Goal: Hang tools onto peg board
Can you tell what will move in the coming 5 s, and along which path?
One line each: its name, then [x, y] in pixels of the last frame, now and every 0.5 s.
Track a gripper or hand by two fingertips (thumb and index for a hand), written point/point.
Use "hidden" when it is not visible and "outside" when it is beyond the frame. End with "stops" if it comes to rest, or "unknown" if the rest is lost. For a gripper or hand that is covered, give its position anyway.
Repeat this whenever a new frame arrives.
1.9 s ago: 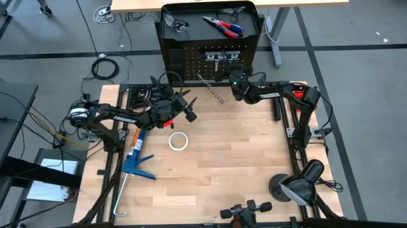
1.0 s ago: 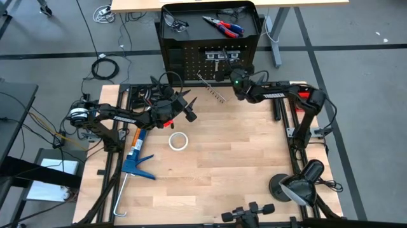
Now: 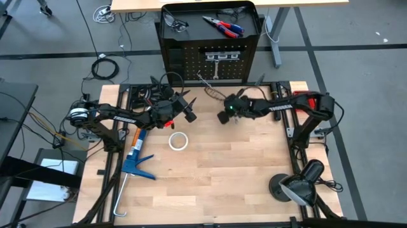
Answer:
robot's right gripper: [225, 108]/[227, 107] [214, 95]/[219, 91] [207, 76]/[216, 72] [208, 70]/[217, 68] [211, 66]/[220, 64] [212, 63]/[221, 62] stops

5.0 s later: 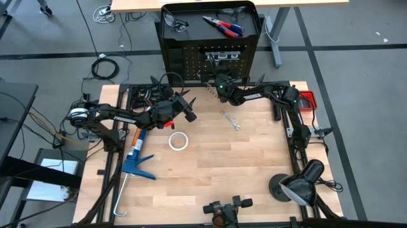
larger silver wrench: [216, 69] [216, 69] [216, 69] [216, 69] [216, 69] [216, 69] [216, 70] hidden hidden hidden [237, 123]
robot's right gripper: [213, 62]/[221, 62] [214, 62]/[220, 62] [216, 62]/[218, 62] [215, 63]/[217, 62] [215, 63]/[217, 63] [215, 64]/[217, 64] [215, 65]/[216, 65] [216, 66]/[218, 65] [215, 68]/[216, 68] [222, 99]/[224, 98] [231, 121]/[234, 119]

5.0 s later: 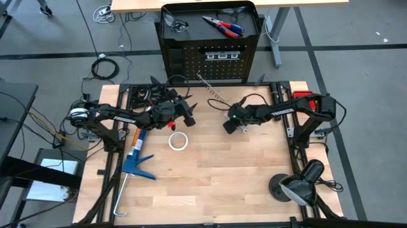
hand on the right: outside outside outside outside outside [255, 223]/[263, 212] [261, 217]/[268, 198] [265, 214]/[272, 195] [263, 219]/[269, 200] [259, 222]/[265, 203] [253, 219]/[254, 198]
robot's left gripper: [192, 96]/[197, 103] [193, 94]/[198, 101] [185, 87]/[192, 93] [194, 93]/[199, 100] stops
robot's right gripper: [231, 121]/[234, 119] [222, 114]/[226, 110] [220, 102]/[224, 96] [223, 83]/[226, 76] [226, 78]/[230, 70] [218, 73]/[220, 64] [224, 65]/[228, 53] [229, 64]/[233, 53] [227, 71]/[230, 60] [226, 72]/[229, 61] [217, 67]/[218, 57]

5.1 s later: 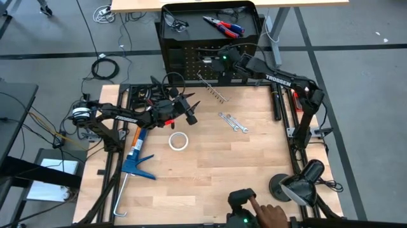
silver and black torpedo level: [219, 59] [219, 59] [220, 59] [222, 73] [225, 96] [228, 119] [228, 128] [227, 133] stops
hand on the right: [251, 218]/[251, 197] [252, 216]/[252, 197] [252, 217]/[253, 199] outside outside outside outside outside outside [231, 222]/[258, 207] [234, 220]/[261, 205]
robot's left gripper: [195, 93]/[200, 101] [195, 93]/[200, 101] [195, 93]/[200, 101] [195, 94]/[200, 101] [195, 94]/[200, 101] [194, 95]/[199, 102] [192, 94]/[197, 101] [193, 93]/[197, 101] [194, 93]/[199, 100] [197, 96]/[201, 104] [201, 101]/[204, 109]
robot's right gripper: [217, 67]/[218, 57] [218, 65]/[219, 57] [219, 64]/[219, 60] [221, 65]/[221, 62] [225, 75]/[225, 71] [231, 116]/[231, 113] [228, 136]/[228, 133] [220, 101]/[222, 93] [221, 61]/[229, 55] [218, 57]/[229, 53] [224, 54]/[236, 52]

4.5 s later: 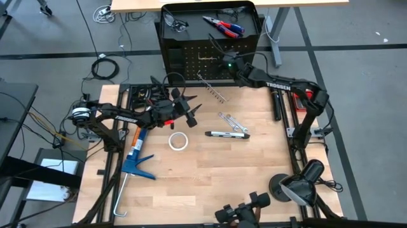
hand on the right: [231, 222]/[258, 207] [234, 220]/[261, 205] [236, 218]/[263, 203] [236, 222]/[263, 207] [242, 222]/[265, 207] [253, 218]/[268, 202] [262, 215]/[270, 198] [264, 213]/[270, 195] [264, 211]/[269, 193] [262, 212]/[265, 195] [260, 216]/[263, 199]
robot's right gripper: [218, 57]/[229, 53] [224, 54]/[236, 52] [223, 54]/[234, 52] [223, 57]/[236, 53] [221, 60]/[233, 55] [223, 62]/[232, 53] [228, 64]/[231, 53] [231, 64]/[232, 55] [232, 63]/[233, 55] [231, 61]/[232, 55] [227, 62]/[228, 57]

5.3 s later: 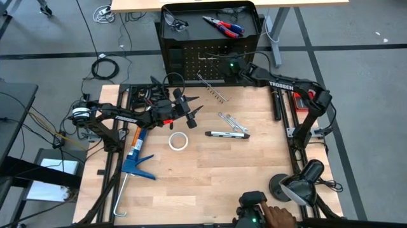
hand on the right: [259, 217]/[262, 201] [261, 220]/[265, 204] [265, 224]/[269, 210] outside outside outside outside outside outside outside outside
robot's left gripper: [199, 97]/[203, 105] [199, 97]/[203, 105] [199, 97]/[203, 106] [199, 97]/[203, 106] [199, 97]/[203, 105] [199, 96]/[203, 105] [199, 97]/[203, 105] [200, 98]/[203, 106] [193, 89]/[198, 98] [175, 42]/[183, 52] [159, 11]/[168, 20]
robot's right gripper: [228, 61]/[228, 58] [228, 62]/[228, 59] [230, 63]/[231, 60] [232, 78]/[233, 75] [229, 117]/[229, 114] [230, 124]/[231, 119] [230, 96]/[234, 90] [208, 88]/[210, 81] [219, 91]/[220, 84] [219, 107]/[220, 101] [218, 115]/[218, 109]

